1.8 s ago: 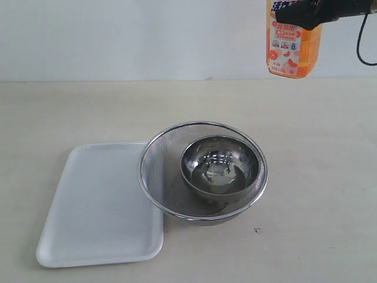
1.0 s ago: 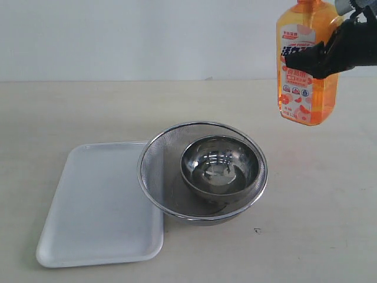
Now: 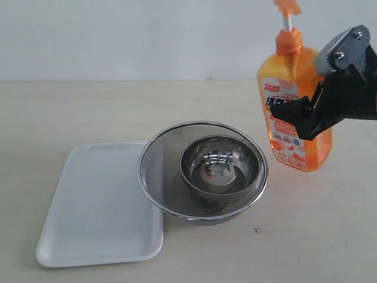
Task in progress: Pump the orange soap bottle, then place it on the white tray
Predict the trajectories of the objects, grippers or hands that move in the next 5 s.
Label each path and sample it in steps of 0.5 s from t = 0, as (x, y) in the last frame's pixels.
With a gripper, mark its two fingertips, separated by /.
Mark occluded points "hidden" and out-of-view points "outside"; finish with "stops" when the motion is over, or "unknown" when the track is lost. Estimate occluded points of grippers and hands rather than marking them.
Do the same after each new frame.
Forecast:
orange soap bottle: (295, 99) (290, 105) (287, 108) (283, 112) stops
robot's left gripper: outside outside outside outside outside (279, 11)/(282, 12) (287, 21)/(290, 22) (272, 35)/(275, 36) (259, 47)/(262, 49) (249, 52)/(252, 53) (241, 51)/(243, 53)
robot's right gripper: (272, 108)/(295, 84) (267, 115)/(290, 90) (265, 120)/(286, 94) (261, 123)/(282, 97) stops

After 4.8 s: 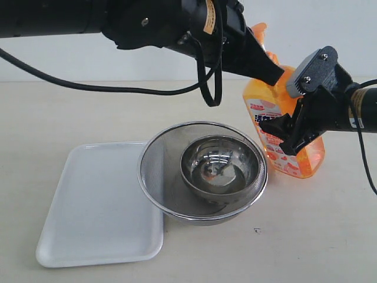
robot's left gripper: (246, 53)/(248, 55) (238, 52)/(240, 54) outside outside outside outside (251, 1)/(254, 2) (244, 10)/(247, 12) (249, 33)/(252, 34) outside (262, 20)/(265, 21)

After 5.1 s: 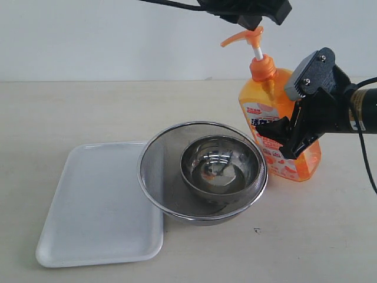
robot's left gripper: (259, 23)/(261, 24) (255, 27)/(257, 28) (258, 28)/(261, 29) (258, 29)/(261, 30) (258, 28)/(261, 30) (264, 32)/(266, 33) stops

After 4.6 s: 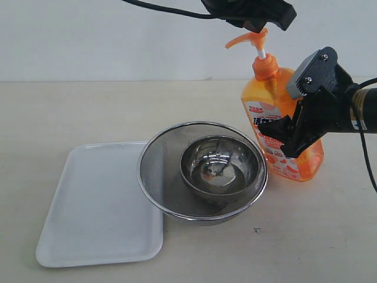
orange soap bottle: (281, 114) (281, 114) (281, 114) (280, 114) (279, 114) (280, 114) (285, 118) (287, 121) stops
robot's left gripper: (264, 33)/(267, 35) (264, 33)/(267, 35) (264, 33)/(267, 35) (265, 33)/(268, 35) (270, 27)/(272, 28) outside outside outside (249, 29)/(251, 30) (242, 24)/(244, 25) (244, 33)/(246, 35)
robot's right gripper: (259, 128)/(278, 102) (259, 128)/(278, 102) (259, 128)/(278, 102) (259, 128)/(278, 102) (258, 128)/(277, 102) (259, 128)/(278, 103) (265, 133)/(286, 107) (263, 139)/(284, 114) stops

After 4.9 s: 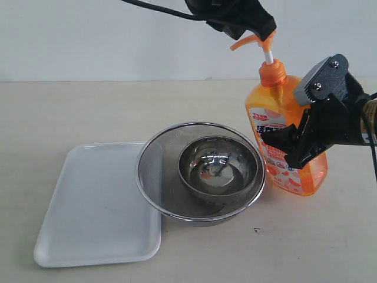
robot's left gripper: (242, 32)/(244, 33) (247, 33)/(249, 34) (236, 24)/(238, 25) (272, 16)/(275, 17) (275, 25)/(277, 26) (276, 23)/(279, 24) (275, 12)/(277, 14) (273, 27)/(276, 28) (272, 30)/(274, 31) (272, 33)/(275, 34) (277, 34)/(279, 35)

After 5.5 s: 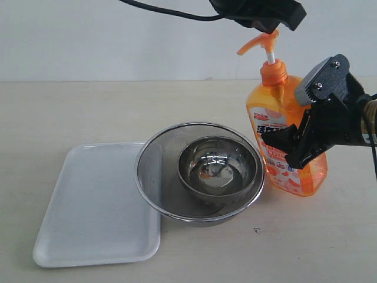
robot's left gripper: (278, 34)/(281, 36) (278, 39)/(281, 40) (282, 41)/(285, 42) (283, 42)/(285, 43) (282, 44)/(285, 45) (281, 47)/(284, 48) (279, 51)/(281, 53) (275, 59)/(277, 60) (276, 59)/(278, 61) (275, 59)/(278, 61) (268, 55)/(271, 57)
robot's right gripper: (262, 140)/(283, 115) (263, 140)/(283, 115) (264, 140)/(285, 115) (264, 141)/(285, 116) (264, 144)/(284, 118) (264, 145)/(284, 118) (264, 146)/(283, 119) (265, 147)/(283, 119) stops

